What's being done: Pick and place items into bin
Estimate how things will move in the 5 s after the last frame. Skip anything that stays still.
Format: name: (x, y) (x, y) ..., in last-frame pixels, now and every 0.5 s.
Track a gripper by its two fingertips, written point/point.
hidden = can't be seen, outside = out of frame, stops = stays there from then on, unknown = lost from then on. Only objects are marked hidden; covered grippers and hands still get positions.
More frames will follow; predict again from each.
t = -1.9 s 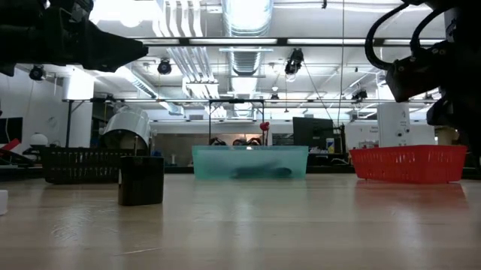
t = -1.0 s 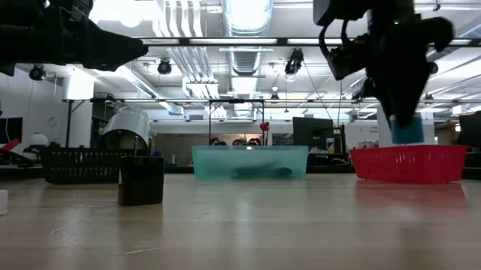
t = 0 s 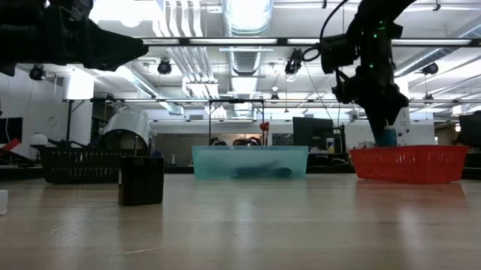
robot's left gripper: (148, 49)/(142, 45) (148, 49)/(142, 45) (148, 49)/(142, 45) (148, 50)/(142, 46) (152, 62)/(146, 59) (161, 64)/(155, 60) (197, 54)/(187, 45) (189, 97)/(193, 62) (163, 88)/(182, 55) (132, 138)/(147, 131) (127, 150)/(141, 145)
robot's right gripper: (378, 137)/(383, 139) (389, 146)/(395, 147) (349, 137)/(356, 140) (290, 87)/(287, 94) (253, 48)/(246, 49) (307, 46)/(299, 46) (321, 30)/(316, 31) (319, 41)/(313, 43) (320, 52)/(314, 56) (321, 55)/(314, 59) (321, 56)/(315, 59)

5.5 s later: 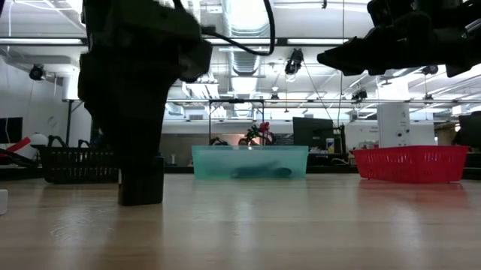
black power adapter: (141, 180) (139, 179) (138, 179) (158, 173) (197, 143) (220, 95) (243, 47) (249, 34) (251, 34) (251, 38) (252, 40)
robot's left gripper: (131, 161)/(146, 158) (131, 179)/(144, 183) (133, 179)/(142, 182) (136, 180)/(137, 182) (224, 133)/(228, 132) (255, 48)/(258, 38) (249, 44)/(250, 32) (250, 45)/(252, 34) (254, 39)/(257, 29) (254, 44)/(257, 35) (255, 51)/(259, 42)
robot's right gripper: (322, 57)/(315, 60) (322, 60)/(315, 63) (322, 60)/(315, 63) (322, 60)/(315, 63) (321, 56)/(314, 57) (336, 30)/(328, 25) (293, 42)/(288, 28) (274, 36)/(269, 11) (262, 48)/(262, 26) (257, 53)/(258, 36) (252, 48)/(252, 29)

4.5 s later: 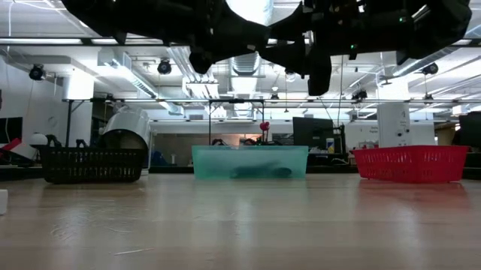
black power adapter: (251, 38) (252, 40) (253, 39) (254, 38) (254, 38) (254, 38) (256, 40) (287, 53) (318, 67) (349, 81) (375, 117)
robot's left gripper: (254, 44)/(257, 35) (255, 51)/(259, 42) (256, 47)/(259, 38) (257, 43)/(260, 33) (257, 45)/(259, 36) (256, 46)/(259, 37) (254, 53)/(259, 40) (232, 49)/(235, 33) (218, 46)/(220, 33) (217, 45)/(221, 36) (216, 46)/(221, 38)
robot's right gripper: (257, 53)/(258, 36) (252, 48)/(252, 29) (249, 49)/(249, 32) (250, 49)/(250, 35) (250, 49)/(250, 34) (250, 47)/(250, 34) (250, 49)/(251, 38) (266, 70)/(270, 61) (315, 86)/(321, 78) (338, 86)/(345, 84) (366, 120)/(372, 120)

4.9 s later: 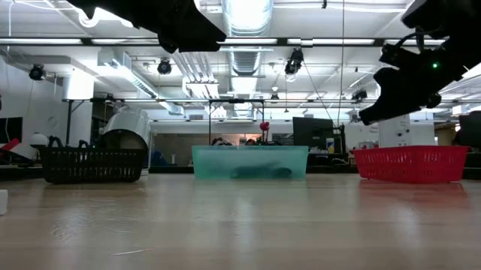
black power adapter: (374, 113) (386, 134) (392, 140) hidden hidden hidden hidden hidden hidden hidden hidden
robot's left gripper: (216, 45)/(221, 37) (216, 46)/(221, 38) (216, 46)/(221, 39) (216, 46)/(221, 39) (187, 82)/(192, 68) (90, 114)/(118, 99) (28, 143)/(77, 139) outside/(12, 162) outside/(39, 159) outside/(12, 173) outside/(8, 196)
robot's right gripper: (366, 120)/(372, 120) (383, 141)/(389, 141) (389, 149)/(397, 149) (365, 120)/(372, 120) (337, 86)/(342, 84) (329, 70)/(335, 70) (328, 80)/(333, 77) (329, 85)/(333, 81) stops

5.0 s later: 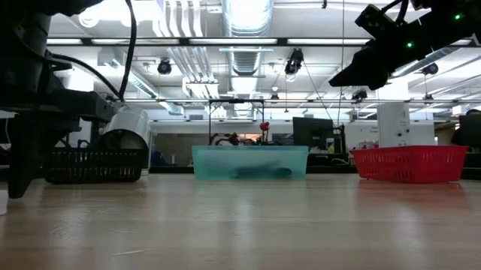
flat green box: hidden (8, 184) (8, 184) (25, 167) (48, 144) (88, 104) (104, 112) (97, 126) (90, 140) (98, 144) hidden
robot's left gripper: outside/(6, 196) outside/(35, 183) outside outside (44, 124)/(44, 124) (90, 89)/(90, 89) (93, 104)/(93, 104) (90, 120)/(90, 120) (82, 137)/(82, 137) (91, 140)/(90, 140) (92, 137)/(91, 136)
robot's right gripper: (329, 85)/(333, 81) (329, 84)/(333, 81) (329, 84)/(333, 81) (329, 84)/(333, 81) (329, 84)/(333, 80) (326, 79)/(331, 76) (324, 71)/(329, 70) stops

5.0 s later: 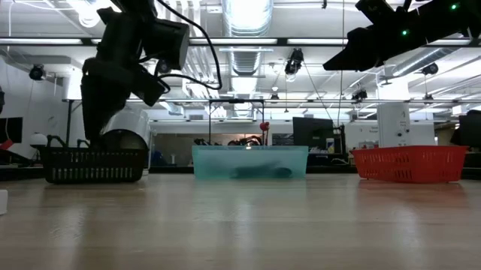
robot's left gripper: (92, 137)/(91, 136) (85, 128)/(87, 127) (71, 121)/(73, 116) (15, 106)/(16, 94) outside outside outside outside outside outside outside
robot's right gripper: (323, 68)/(328, 67) (323, 69)/(328, 67) (323, 69)/(328, 67) (323, 68)/(328, 67) (323, 69)/(328, 67) (323, 71)/(329, 71) (325, 79)/(330, 80) (323, 75)/(327, 75) (321, 69)/(325, 68) stops

